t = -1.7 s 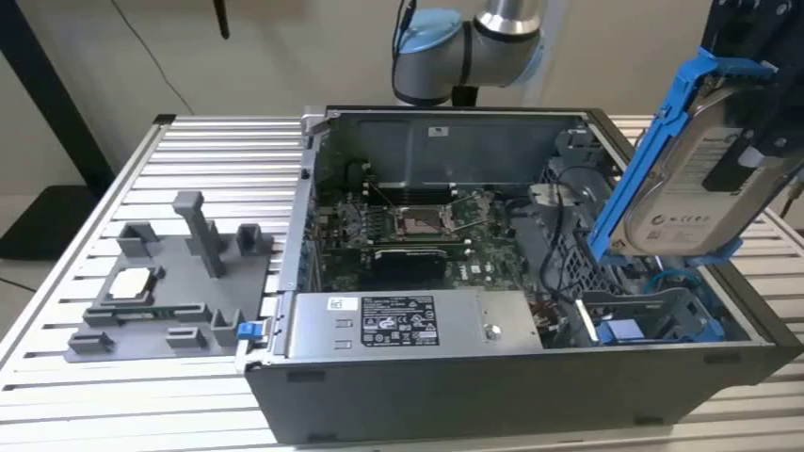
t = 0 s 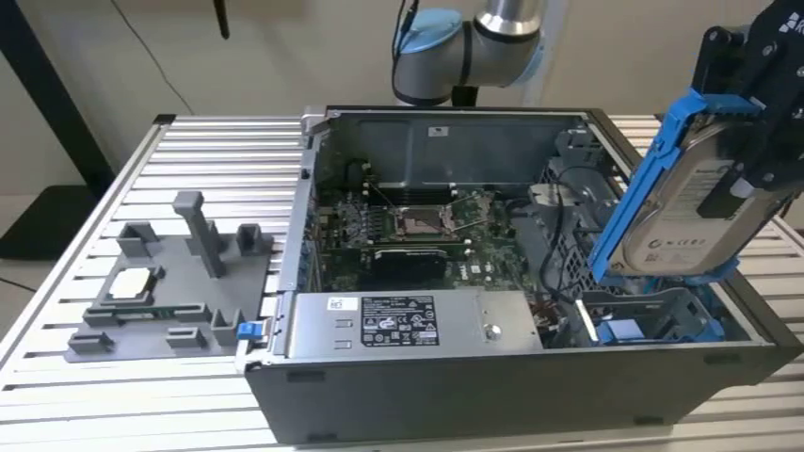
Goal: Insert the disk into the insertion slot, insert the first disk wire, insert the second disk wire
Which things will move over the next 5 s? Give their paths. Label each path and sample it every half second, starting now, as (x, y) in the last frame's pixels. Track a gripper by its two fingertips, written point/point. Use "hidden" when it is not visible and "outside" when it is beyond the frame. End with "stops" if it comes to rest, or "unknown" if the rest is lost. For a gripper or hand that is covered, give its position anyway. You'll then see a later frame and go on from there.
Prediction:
hard disk in blue caddy: (707, 196) (708, 201) (709, 206) (710, 212) (711, 217) (713, 220) (713, 224) (711, 229) (707, 235) (704, 240) (702, 246)
gripper: (699, 202)/(699, 202) (698, 213)/(698, 213) (698, 217)/(698, 217) (702, 218)/(702, 218) (705, 220)/(705, 220) (705, 224)/(705, 224) (704, 227)/(704, 227) (701, 230)/(701, 230) (697, 236)/(697, 236) (695, 241)/(695, 241) (692, 245)/(692, 245)

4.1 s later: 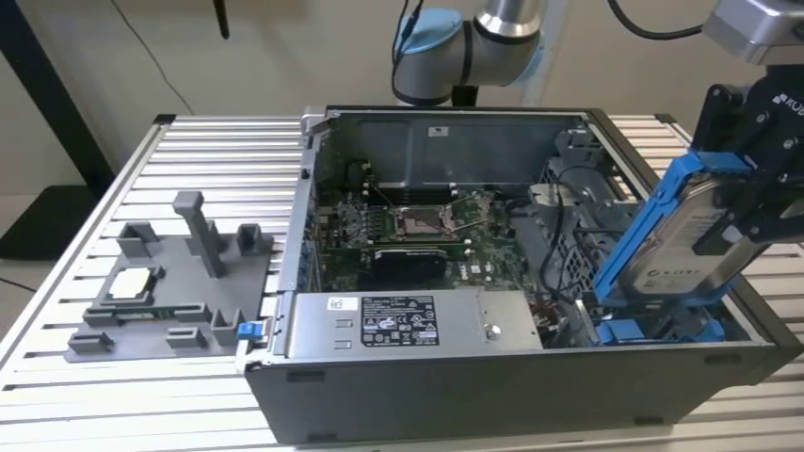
hard disk in blue caddy: (706, 236) (704, 242) (701, 247) (697, 252) (694, 256) (693, 259) (691, 261) (688, 264) (685, 268) (683, 271) (680, 275)
gripper: (696, 237)/(696, 237) (694, 241)/(694, 241) (692, 246)/(692, 246) (688, 251)/(688, 251) (686, 254)/(686, 254) (683, 257)/(683, 257) (680, 260)/(680, 260) (677, 262)/(677, 262) (672, 265)/(672, 265) (668, 270)/(668, 270) (665, 274)/(665, 274)

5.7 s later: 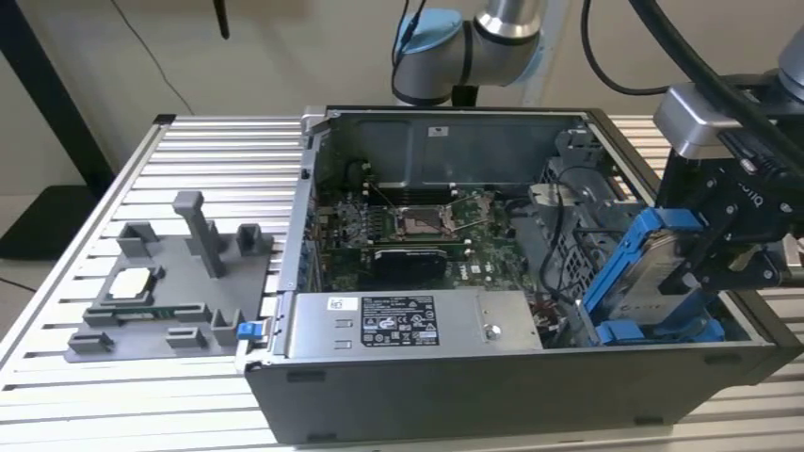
hard disk in blue caddy: (677, 280) (663, 294) (650, 309) (636, 323) (631, 329) stops
gripper: (664, 276)/(664, 276) (649, 231)/(698, 311) (651, 228)/(700, 309) (659, 214)/(711, 296) (652, 206)/(703, 286) (635, 198)/(681, 274) (619, 196)/(662, 270) (619, 198)/(663, 272) stops

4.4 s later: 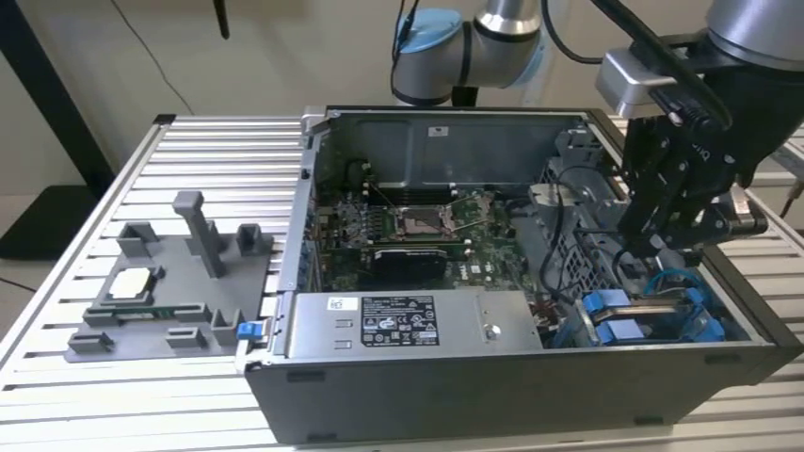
gripper: (619, 198)/(666, 271) (620, 199)/(669, 271) (620, 199)/(669, 272) (617, 199)/(665, 272) (617, 199)/(665, 271) (618, 199)/(667, 271) (618, 199)/(667, 271) (618, 199)/(667, 271) (618, 199)/(667, 271) (635, 241)/(635, 241) (635, 241)/(635, 241)

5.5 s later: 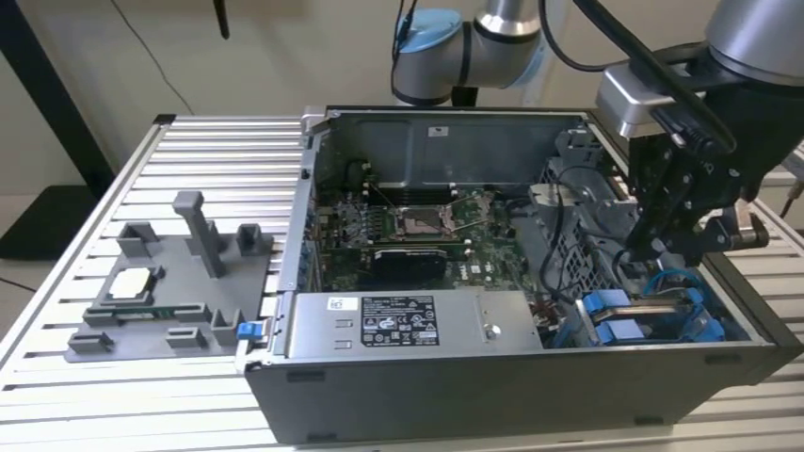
black disk wire: (608, 239) (613, 240) (617, 241) (622, 242) (626, 242) stops
gripper: (640, 248)/(640, 248) (644, 257)/(644, 257) (650, 262)/(650, 262) (659, 266)/(659, 266) (667, 268)/(667, 268) (672, 270)/(672, 270) (673, 273)/(673, 273) (673, 275)/(673, 275) stops

